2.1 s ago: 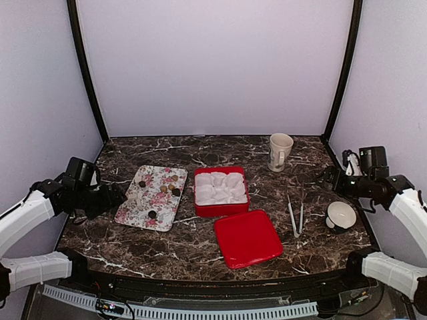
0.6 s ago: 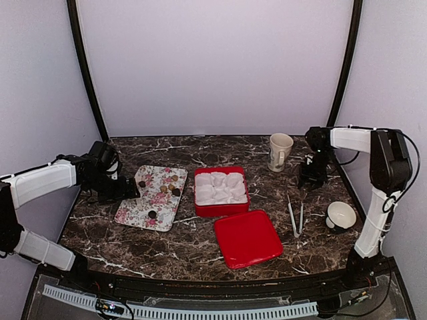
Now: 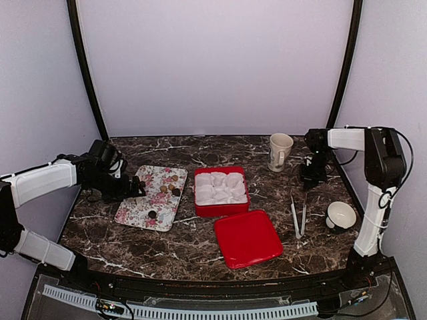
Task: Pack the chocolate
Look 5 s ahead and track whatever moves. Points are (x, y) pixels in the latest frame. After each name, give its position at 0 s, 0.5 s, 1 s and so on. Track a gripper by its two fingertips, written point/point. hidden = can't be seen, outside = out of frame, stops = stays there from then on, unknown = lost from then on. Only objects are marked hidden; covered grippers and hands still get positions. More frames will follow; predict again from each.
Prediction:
white-handled metal tongs: (299, 211) (303, 179) (269, 142) (234, 128) (221, 124) (219, 123) (218, 125) (214, 133) (176, 144) (136, 185) (125, 214)
robot's left gripper: (124, 199)/(145, 194) (134, 172)/(151, 164) (161, 142)/(170, 132) (205, 151)/(211, 141) (217, 144)/(219, 135) (217, 141)/(218, 132) (219, 143)/(220, 135) (216, 147)/(218, 142) (172, 158)/(178, 155) (126, 197)/(135, 196) (117, 224)/(128, 223)
robot's right gripper: (305, 189)/(305, 189) (309, 155)/(310, 155) (282, 117)/(283, 117) (246, 106)/(246, 106) (233, 103)/(233, 104) (234, 100)/(234, 100) (235, 102)/(235, 103) (238, 105)/(237, 114) (267, 110)/(272, 122) (273, 141)/(282, 149) (275, 159)/(285, 167)

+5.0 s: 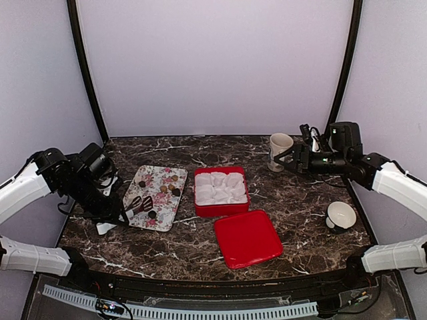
white-handled metal tongs: (125, 215) (131, 217) (133, 219) (132, 218) (136, 201) (154, 175) (175, 169) (182, 167) (186, 170) (189, 176) (188, 176)
dark round chocolate: (152, 214) (152, 214) (152, 214) (152, 211) (156, 191) (174, 163) (191, 159) (198, 158) (202, 164) (204, 174) (203, 177)
robot's left gripper: (117, 224)/(128, 224) (122, 226)/(134, 226) (124, 227)/(135, 228) (124, 228)/(134, 229) (129, 207)/(137, 208) (153, 181)/(161, 181) (175, 178)/(183, 178) (180, 170)/(188, 170) (181, 177)/(189, 178) (182, 182)/(190, 183) (180, 183)/(190, 184)
robot's right gripper: (275, 159)/(285, 167) (276, 161)/(286, 169) (276, 161)/(286, 169) (276, 162)/(286, 170) (276, 163)/(286, 171) (281, 160)/(298, 169) (283, 162)/(302, 172) (280, 157)/(300, 166) (279, 158)/(299, 167) (278, 164)/(298, 173) (279, 164)/(298, 174)

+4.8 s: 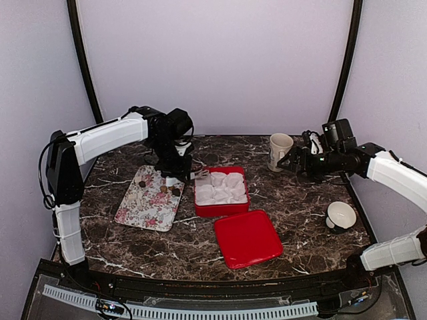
white-handled metal tongs: (188, 177) (187, 174) (142, 171) (128, 180) (131, 183) (133, 186) (132, 187) (131, 183) (140, 172) (176, 174) (193, 179)
small dark chocolate: (142, 184) (142, 184) (142, 184) (142, 184) (142, 184) (142, 184) (143, 183) (144, 177) (154, 162) (195, 165) (212, 171)
robot's left gripper: (180, 183)/(189, 184) (178, 180)/(187, 180) (138, 177)/(147, 176) (120, 189)/(130, 187) (123, 192)/(133, 191) (125, 193)/(135, 192) (124, 196)/(133, 195) (126, 192)/(134, 191) (138, 175)/(145, 174) (173, 175)/(180, 175) (188, 187)/(196, 187)
robot's right gripper: (278, 164)/(298, 174) (279, 163)/(298, 173) (278, 163)/(296, 171) (277, 166)/(295, 175) (277, 166)/(295, 175) (277, 166)/(295, 176) (277, 166)/(294, 176) (278, 169)/(297, 179) (280, 170)/(298, 179) (284, 171)/(303, 181) (295, 168)/(316, 182)

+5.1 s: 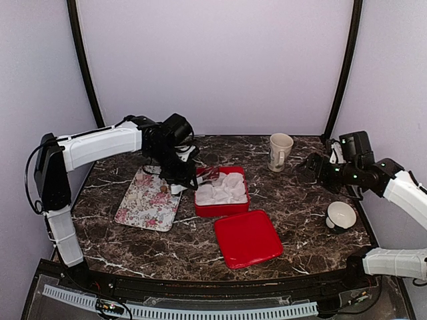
white-handled metal tongs: (195, 181) (201, 179) (203, 175) (175, 175) (162, 179) (160, 187) (158, 194) (155, 196) (154, 195) (166, 183) (184, 164)
small dark chocolate: (213, 173) (217, 175) (216, 183) stops
dark heart-shaped chocolate: (176, 192) (176, 192) (176, 192) (176, 192) (176, 192) (175, 191) (174, 191) (171, 189) (170, 187) (185, 173) (207, 152)
robot's left gripper: (189, 188)/(196, 189) (194, 187)/(202, 188) (196, 183)/(205, 184) (179, 177)/(189, 177) (147, 198)/(157, 198) (150, 206)/(160, 205) (152, 208)/(162, 208) (149, 204)/(158, 204) (150, 204)/(159, 204) (146, 194)/(154, 194) (175, 170)/(183, 170)
robot's right gripper: (297, 168)/(317, 181) (293, 168)/(311, 180) (291, 169)/(309, 181) (289, 169)/(307, 179) (287, 168)/(304, 178) stops

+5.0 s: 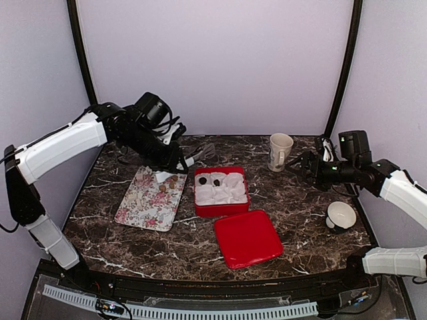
white-handled metal tongs: (185, 163) (208, 180) (213, 184) (216, 180) (205, 176) (171, 175) (147, 178) (145, 188) (144, 193) (144, 185) (150, 175)
dark heart-shaped chocolate: (209, 150) (228, 172) (232, 176) (233, 179) stops
round caramel-coloured chocolate: (162, 188) (162, 188) (162, 188) (162, 188) (162, 188) (162, 188) (162, 188) (162, 188) (161, 186) (161, 176) (170, 163)
robot's left gripper: (178, 171)/(186, 171) (201, 189)/(209, 189) (206, 191)/(214, 192) (209, 188)/(218, 189) (210, 182)/(220, 183) (171, 166)/(181, 166) (139, 191)/(149, 190) (137, 198)/(147, 198) (139, 201)/(148, 201) (138, 199)/(146, 199) (144, 179)/(152, 179)

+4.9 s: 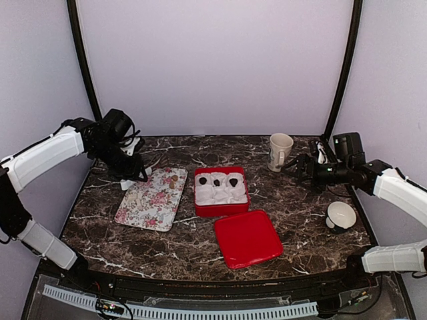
white-handled metal tongs: (143, 173) (171, 183) (182, 191) (183, 193) (163, 175) (150, 174) (151, 186) (153, 189) (152, 189) (160, 180) (166, 173)
round caramel-coloured chocolate: (161, 161) (198, 172) (205, 183) (207, 189) (209, 192) stops
light brown chocolate: (171, 185) hidden hidden hidden hidden (171, 185) (171, 185) (170, 184) (168, 182) (181, 169) (189, 161)
robot's left gripper: (140, 180)/(147, 180) (164, 191)/(172, 192) (174, 197)/(181, 200) (175, 199)/(183, 203) (172, 189)/(181, 192) (138, 181)/(148, 181) (143, 195)/(153, 195) (146, 198)/(154, 199) (145, 198)/(152, 199) (145, 182)/(152, 182) (177, 188)/(183, 190)

